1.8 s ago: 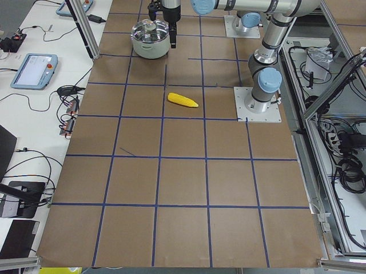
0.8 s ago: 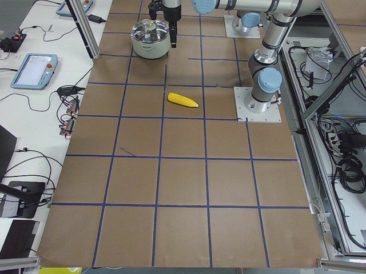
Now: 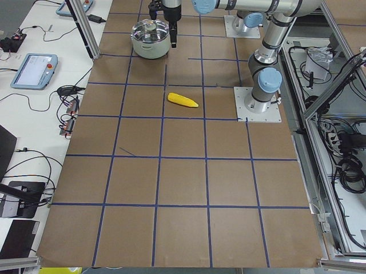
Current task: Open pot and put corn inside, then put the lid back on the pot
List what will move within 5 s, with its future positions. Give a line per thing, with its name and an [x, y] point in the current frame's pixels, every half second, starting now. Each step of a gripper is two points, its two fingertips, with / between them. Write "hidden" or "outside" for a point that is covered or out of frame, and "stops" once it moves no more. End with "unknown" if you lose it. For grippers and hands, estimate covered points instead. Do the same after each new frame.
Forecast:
yellow corn cob: [182, 100] [182, 100] [182, 100] [182, 100] [182, 100] [182, 100] [182, 100] [181, 98] [180, 96] [178, 92] [173, 82]
robot's left gripper: [174, 48]/[174, 37] [175, 48]/[175, 36] [181, 55]/[181, 43] [180, 78]/[181, 65] [182, 96]/[183, 83] [184, 103]/[186, 91] [186, 105]/[188, 93] [184, 106]/[186, 97] [182, 101]/[183, 96] [181, 97]/[182, 92] [175, 86]/[176, 81]
robot's right gripper: [157, 1]/outside [151, 14]/[152, 6] [152, 21]/[152, 13] [147, 25]/[148, 17] [144, 26]/[145, 18] [146, 28]/[147, 20] [148, 30]/[148, 21] [148, 29]/[149, 21] stops

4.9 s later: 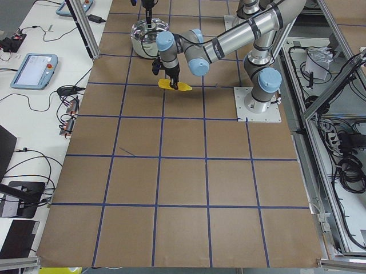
yellow corn cob: [174, 85] [166, 64] [158, 43] [153, 33] [151, 31] [150, 31] [150, 34] [149, 37] stops
glass pot lid: [150, 29] [145, 18] [140, 7] hidden hidden hidden hidden hidden hidden hidden hidden
robot's left gripper: [176, 88]/[177, 83] [166, 66]/[167, 61] [159, 45]/[160, 40] [154, 37]/[155, 32] [152, 36]/[152, 32] [152, 35]/[153, 31] [154, 37]/[154, 34] [149, 36]/[150, 30] [149, 36]/[150, 26] [152, 47]/[152, 36] [165, 49]/[164, 38]
robot's right gripper: [150, 28]/[151, 24] [147, 20]/[147, 15] [144, 2]/outside outside outside outside outside outside outside outside outside

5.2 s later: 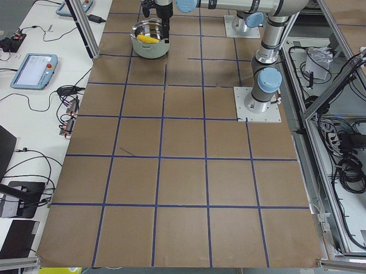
glass pot lid: hidden [145, 7] [141, 16] [139, 24] [141, 25] [142, 25] [144, 26] [147, 27] [150, 27] stops
robot's right gripper: outside [148, 3]/outside [140, 13]/[141, 9] [140, 23]/[140, 18] [142, 25]/[142, 20] [144, 25]/[144, 20] [144, 23]/[144, 18] [147, 23]/[147, 18] [151, 26]/[151, 21] [151, 28]/[151, 23] [151, 29]/[150, 25]

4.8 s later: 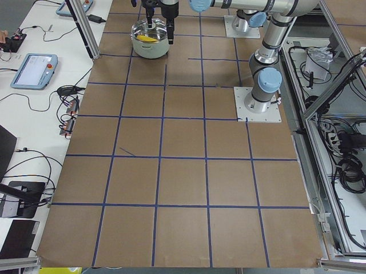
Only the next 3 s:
robot's right gripper: [151, 29]/[150, 24] [151, 30]/[150, 25] [150, 26]/[149, 18] [153, 0]/outside outside outside outside

